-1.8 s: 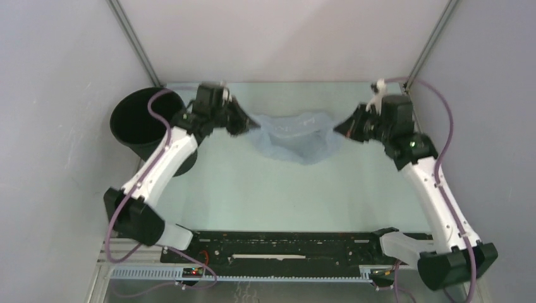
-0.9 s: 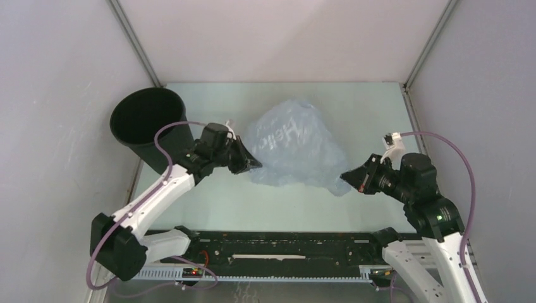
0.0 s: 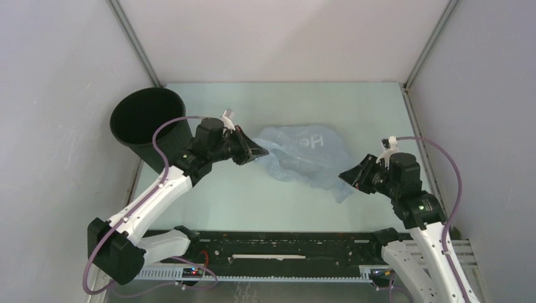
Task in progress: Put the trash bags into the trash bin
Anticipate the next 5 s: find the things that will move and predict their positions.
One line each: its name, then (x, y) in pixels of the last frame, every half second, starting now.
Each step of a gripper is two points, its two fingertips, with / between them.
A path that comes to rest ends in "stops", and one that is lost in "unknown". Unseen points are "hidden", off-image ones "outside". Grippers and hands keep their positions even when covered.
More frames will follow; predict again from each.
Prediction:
translucent blue trash bag: (307, 157) (307, 153) (307, 156) (308, 156) (309, 156) (312, 154) (315, 152) (315, 151) (325, 157) (332, 160) (332, 164)
black trash bin: (154, 131) (154, 131) (154, 131) (154, 131) (154, 131) (154, 131) (154, 131) (154, 131) (156, 134) (181, 138) (231, 141)
robot's left gripper: (268, 152)/(268, 152) (271, 153)/(271, 153) (272, 153)/(272, 153) (272, 150)/(272, 150) (272, 151)/(272, 151) (261, 157)/(267, 154) (211, 134)/(235, 129) (164, 118)/(189, 104) (185, 118)/(194, 115) (213, 120)/(214, 120) (257, 126)/(258, 126)
robot's right gripper: (340, 174)/(344, 176) (338, 172)/(352, 179) (337, 171)/(353, 178) (330, 190)/(352, 196) (342, 192)/(345, 192) (343, 173)/(343, 173) (350, 162)/(350, 162) (350, 161)/(350, 161) (357, 161)/(357, 161) (362, 161)/(362, 161) (366, 165)/(366, 165)

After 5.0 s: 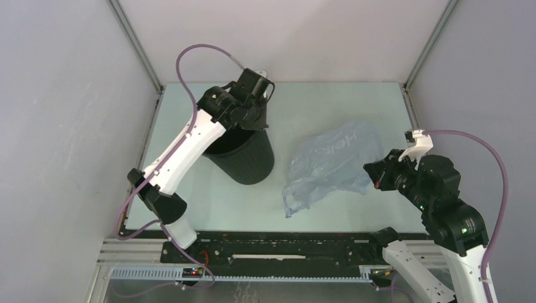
translucent blue trash bag: (332, 164) (332, 164) (332, 163) (333, 162) (333, 160) (332, 160) (336, 164) (333, 143) (261, 105) (243, 110) (272, 118)
black trash bin: (235, 141) (246, 140) (253, 140) stops
robot's left gripper: (262, 126)/(263, 126) (267, 127)/(287, 129) (256, 115)/(282, 119) (270, 182)/(292, 194) (295, 204)/(315, 216) (288, 206)/(304, 215) (293, 197)/(293, 197) (314, 98)/(314, 98) (200, 66)/(200, 66) (210, 60)/(210, 60) (266, 78)/(266, 78)
robot's right gripper: (365, 165)/(365, 165) (365, 165)/(365, 165) (364, 164)/(364, 164) (358, 156)/(358, 156) (354, 155)/(354, 155) (354, 151)/(354, 151) (357, 153)/(357, 153) (367, 131)/(367, 131) (300, 92)/(300, 92) (300, 115)/(300, 115) (316, 121)/(316, 121)

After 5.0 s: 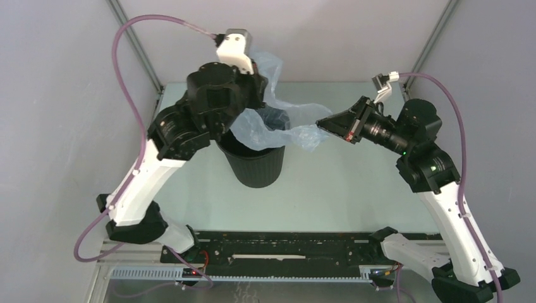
translucent blue trash bag: (272, 118) (257, 123) (254, 121) (253, 120) (257, 122) (261, 124) (264, 125) (267, 125) (270, 125) (267, 123) (265, 122)
robot's left gripper: (266, 78)/(266, 78) (220, 74)/(246, 73) (133, 68)/(159, 53) (217, 110)/(228, 95) (253, 118)/(263, 104) (247, 132)/(261, 116) (209, 109)/(227, 97) (212, 121)/(226, 114) (237, 130)/(249, 125) (226, 118)/(248, 110) (208, 108)/(228, 101)
robot's right gripper: (317, 121)/(317, 121) (311, 124)/(311, 124) (316, 120)/(316, 120) (316, 121)/(316, 121) (317, 122)/(317, 122) (316, 122)/(316, 122) (311, 121)/(311, 121) (313, 119)/(313, 119) (310, 121)/(310, 121) (304, 120)/(304, 120) (302, 121)/(302, 121)

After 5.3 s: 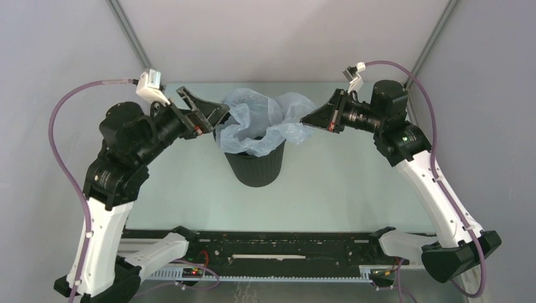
translucent blue trash bag: (264, 121) (265, 121) (259, 123) (254, 121) (253, 116) (254, 115) (257, 120) stops
robot's left gripper: (210, 111)/(229, 104) (246, 104)/(246, 104) (242, 91)/(242, 91) (207, 104)/(207, 104) (204, 87)/(204, 87) (213, 99)/(213, 99) (210, 106)/(210, 106) (211, 111)/(212, 110) (207, 115)/(207, 115) (190, 134)/(204, 115) (206, 125)/(215, 114)
robot's right gripper: (301, 120)/(301, 120) (302, 120)/(302, 120) (295, 116)/(295, 116) (294, 112)/(294, 112) (298, 103)/(298, 103) (300, 114)/(300, 114) (306, 99)/(318, 114) (301, 89)/(313, 108) (296, 120)/(303, 125) (295, 115)/(295, 115) (292, 118)/(292, 118)

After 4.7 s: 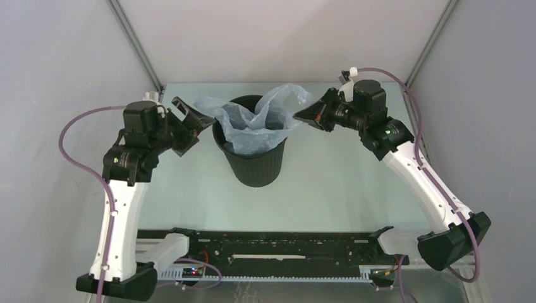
translucent blue trash bag: (256, 122) (259, 122) (258, 122) (255, 122) (251, 127) (253, 133) stops
robot's left gripper: (198, 137)/(213, 119) (212, 126)/(221, 115) (220, 118)/(229, 109) (224, 110)/(224, 110) (214, 134)/(214, 134) (218, 149)/(218, 149) (217, 148)/(217, 148) (212, 153)/(218, 149) (193, 162)/(213, 151) (179, 124)/(199, 112) (193, 117)/(210, 112)
robot's right gripper: (295, 116)/(295, 116) (293, 119)/(293, 119) (293, 119)/(293, 119) (294, 118)/(294, 118) (299, 133)/(299, 133) (302, 146)/(302, 146) (299, 143)/(299, 143) (300, 144)/(306, 147) (309, 141)/(323, 139) (299, 115)/(313, 107) (288, 111)/(297, 103)

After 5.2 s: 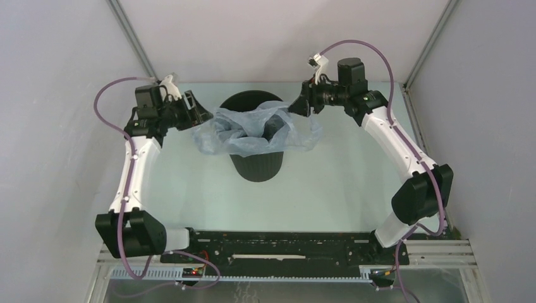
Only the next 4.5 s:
robot's left gripper: (199, 119)/(211, 115) (205, 106)/(205, 106) (208, 101)/(208, 101) (212, 106)/(212, 106) (214, 120)/(214, 120) (200, 130)/(211, 115) (211, 150)/(219, 138) (222, 148)/(224, 145) (226, 154)/(228, 151) (188, 155)/(201, 141)
robot's right gripper: (288, 109)/(295, 103) (291, 92)/(291, 92) (289, 87)/(289, 87) (291, 88)/(291, 88) (291, 99)/(291, 99) (308, 92)/(316, 103) (297, 129)/(306, 141) (290, 138)/(292, 140) (289, 140)/(290, 142) (297, 132)/(307, 141)

